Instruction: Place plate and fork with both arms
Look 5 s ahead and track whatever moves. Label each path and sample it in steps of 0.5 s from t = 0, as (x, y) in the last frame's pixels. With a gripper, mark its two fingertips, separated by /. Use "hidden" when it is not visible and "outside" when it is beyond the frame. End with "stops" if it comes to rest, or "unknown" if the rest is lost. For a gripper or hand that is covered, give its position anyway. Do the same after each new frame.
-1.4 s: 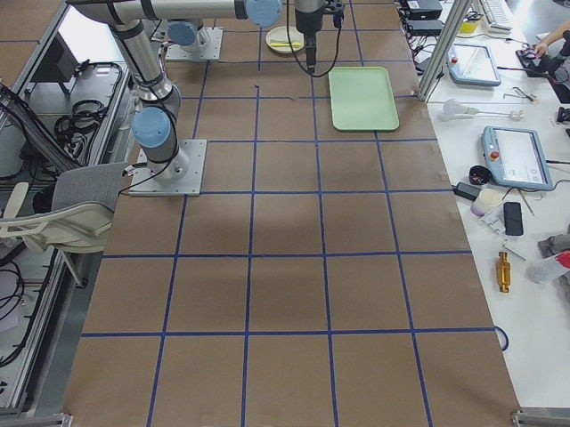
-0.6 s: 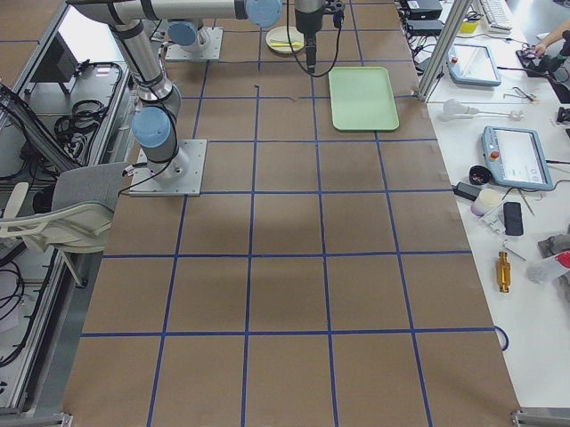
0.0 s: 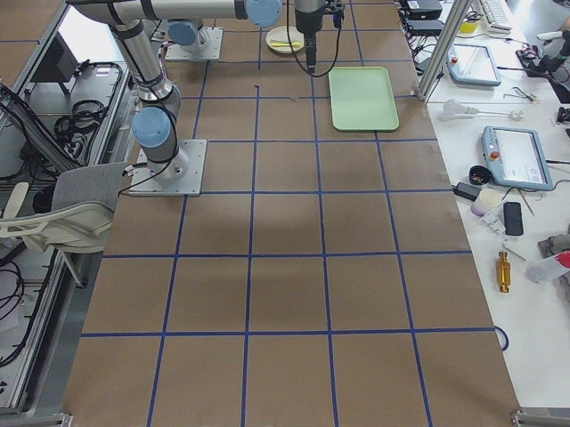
cream round plate: (286, 39) (286, 39) (286, 39) (286, 39) (286, 39) (286, 39) (286, 39) (286, 39) (286, 40) (287, 40) (297, 32)
robot's left gripper: outside outside outside outside outside outside (287, 13)/(288, 19) (285, 26)/(286, 30) stops

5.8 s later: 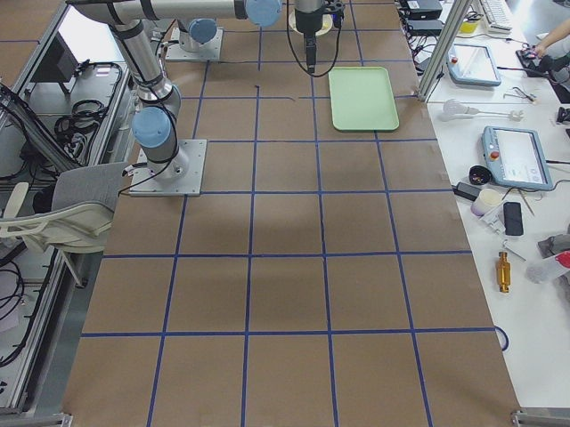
cream round plate: (311, 21) (333, 45) (356, 68) (357, 78) (357, 86) (358, 93) stops
yellow plastic fork: hidden hidden (355, 75) (356, 83) (356, 91) (356, 96) stops
pale green spoon: hidden hidden (351, 70) (351, 79) (352, 87) stops
robot's left gripper: (308, 13)/(308, 13) (336, 24)/(336, 24) (351, 58)/(351, 58) (354, 71)/(354, 71) (354, 76)/(354, 76) (354, 74)/(355, 75) (352, 55)/(352, 60) (344, 11)/(345, 19) outside outside outside
robot's right gripper: (310, 55)/(312, 73) (310, 55)/(312, 73) (310, 56)/(312, 73) (310, 56)/(311, 73) (310, 55)/(311, 73) (310, 56)/(311, 73) (310, 56)/(311, 73) (313, 57)/(315, 75) (337, 66)/(342, 82) (358, 85)/(364, 100) (365, 88)/(369, 101)

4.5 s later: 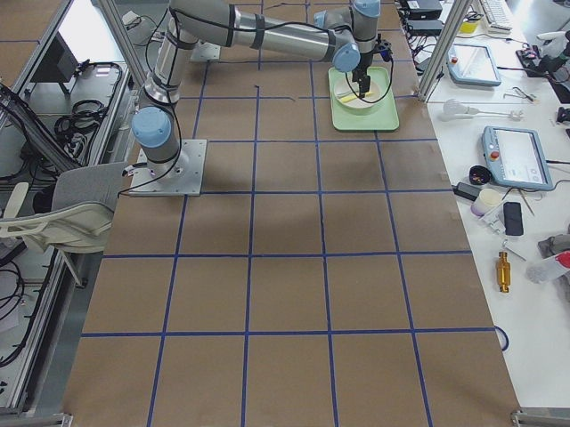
yellow plastic fork: (356, 96) (356, 96) (356, 96) (356, 96) (356, 96) (357, 95) (359, 97) (365, 108) (364, 114) (362, 119) (361, 122)
robot's left gripper: outside outside outside outside/(307, 1) outside/(307, 2) outside/(305, 4) stops
robot's right gripper: (356, 84)/(362, 100) (365, 88)/(370, 101) (360, 93)/(364, 102) (355, 95)/(358, 103) (354, 96)/(357, 102) (354, 98)/(356, 101) (357, 94)/(358, 96) (365, 108)/(365, 111) (362, 119)/(362, 122) (360, 118)/(360, 124) (357, 93)/(358, 106)

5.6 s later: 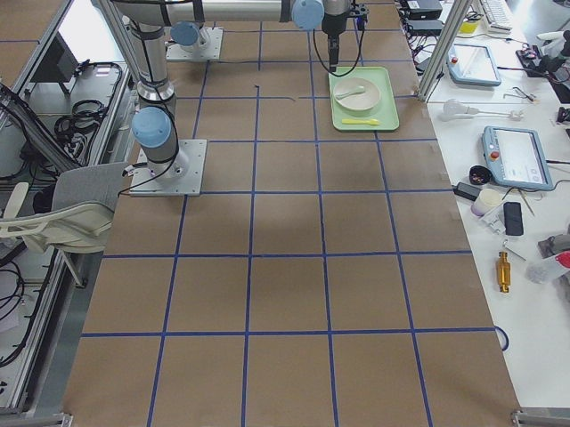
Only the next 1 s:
robot's right gripper: (334, 58)/(335, 73) (313, 53)/(313, 69) (313, 50)/(313, 67)

